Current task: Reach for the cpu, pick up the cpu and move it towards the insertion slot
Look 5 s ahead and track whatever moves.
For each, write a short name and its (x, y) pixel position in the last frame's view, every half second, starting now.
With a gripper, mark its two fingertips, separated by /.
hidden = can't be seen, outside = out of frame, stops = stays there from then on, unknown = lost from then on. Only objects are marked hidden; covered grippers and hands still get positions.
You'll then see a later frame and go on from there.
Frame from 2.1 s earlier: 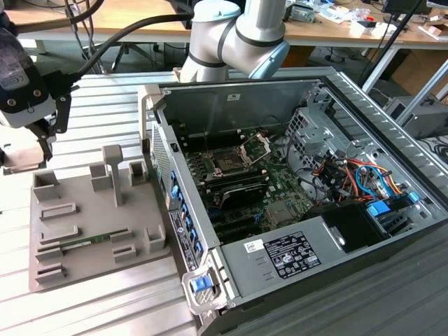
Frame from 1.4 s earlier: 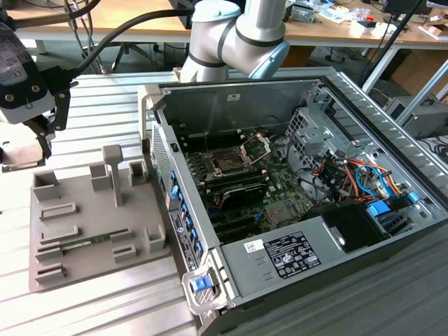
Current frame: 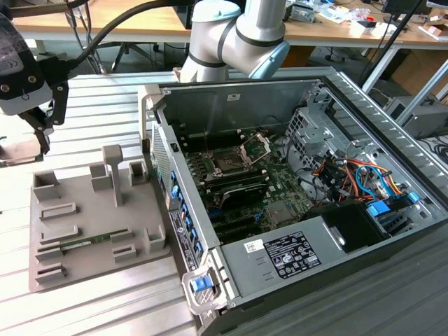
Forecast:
square silver CPU chip: (19, 151) (18, 150) (18, 148) (17, 146) (16, 145) (16, 143) (15, 142) (15, 140) stops
gripper: (43, 144)/(0, 151) (42, 143)/outside (42, 142)/outside (41, 140)/outside (40, 139)/outside (40, 137)/outside (39, 136)/outside (39, 134)/outside stops

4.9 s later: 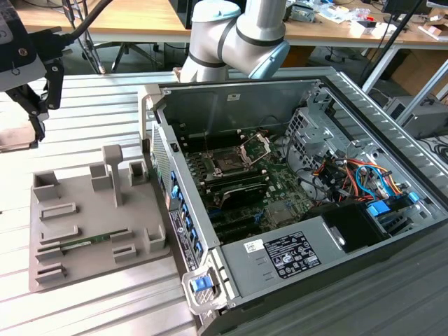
square silver CPU chip: (15, 137) (15, 137) (16, 137) (18, 136) (20, 136) (23, 136) (25, 135) (28, 135) (31, 134) (34, 134) (37, 134)
gripper: (38, 131)/outside (39, 131)/outside (41, 131)/outside (43, 131)/outside (45, 131)/(1, 136) (47, 130)/(3, 136) (49, 130)/(6, 136) (51, 130)/(8, 136) (55, 130)/(12, 135) (57, 129)/(15, 135) (60, 129)/(18, 135)

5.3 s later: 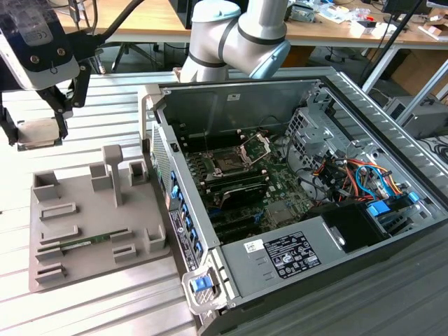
square silver CPU chip: (38, 134) (42, 133) (47, 133) (52, 132) (55, 132) (60, 131) (64, 131) (68, 130) (72, 130) (75, 129) (79, 129)
gripper: (61, 129)/(19, 135) (65, 129)/(23, 134) (69, 128)/(27, 134) (73, 128)/(32, 133) (77, 127)/(36, 133) (81, 127)/(41, 133) (85, 127)/(45, 132) (88, 126)/(49, 132) (92, 126)/(52, 131) (95, 126)/(56, 131) (98, 125)/(60, 131)

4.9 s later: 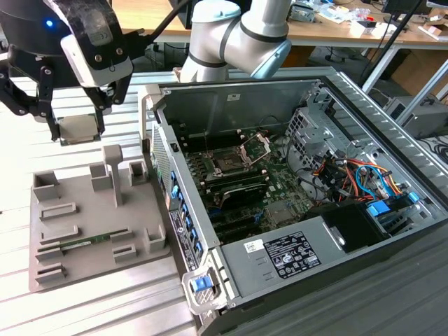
square silver CPU chip: (78, 129) (81, 129) (85, 128) (89, 128) (92, 127) (96, 127) (100, 126) (105, 126) (111, 125) (115, 125) (118, 125)
gripper: (98, 125)/(59, 131) (101, 125)/(62, 130) (104, 125)/(66, 130) (107, 125)/(69, 130) (111, 124)/(73, 129) (115, 124)/(78, 129) (118, 124)/(82, 129) (122, 123)/(86, 128) (127, 123)/(91, 128) (132, 122)/(96, 127) (135, 122)/(100, 127)

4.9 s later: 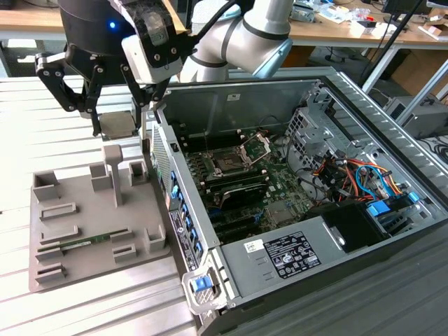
square silver CPU chip: (118, 125) (122, 124) (132, 124) (139, 123) (143, 122) (148, 122) (151, 121) (155, 121) (158, 121) (162, 120) (165, 120)
gripper: (134, 122)/(99, 127) (138, 122)/(103, 126) (151, 120)/(117, 125) (155, 120)/(121, 125) (158, 120)/(126, 124) (162, 119)/(130, 124) (166, 119)/(133, 124) (169, 119)/(137, 123) (172, 118)/(141, 123) (176, 118)/(144, 122) (178, 118)/(147, 122)

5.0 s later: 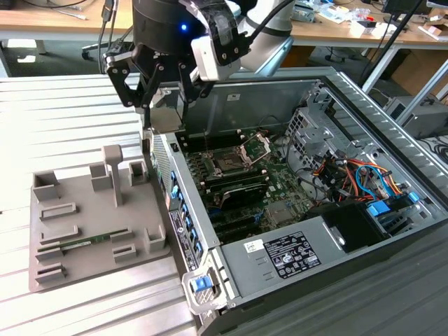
square silver CPU chip: (165, 120) (169, 120) (172, 119) (175, 119) (179, 118) (182, 118) (186, 118) (189, 118) (192, 118) (196, 117) (199, 117)
gripper: (178, 118)/(147, 122) (182, 118)/(151, 122) (185, 117)/(154, 122) (187, 117)/(157, 121) (191, 117)/(161, 121) (193, 116)/(164, 121) (196, 116)/(167, 120) (200, 116)/(171, 120) (203, 116)/(174, 120) (207, 115)/(179, 119) (211, 115)/(183, 119)

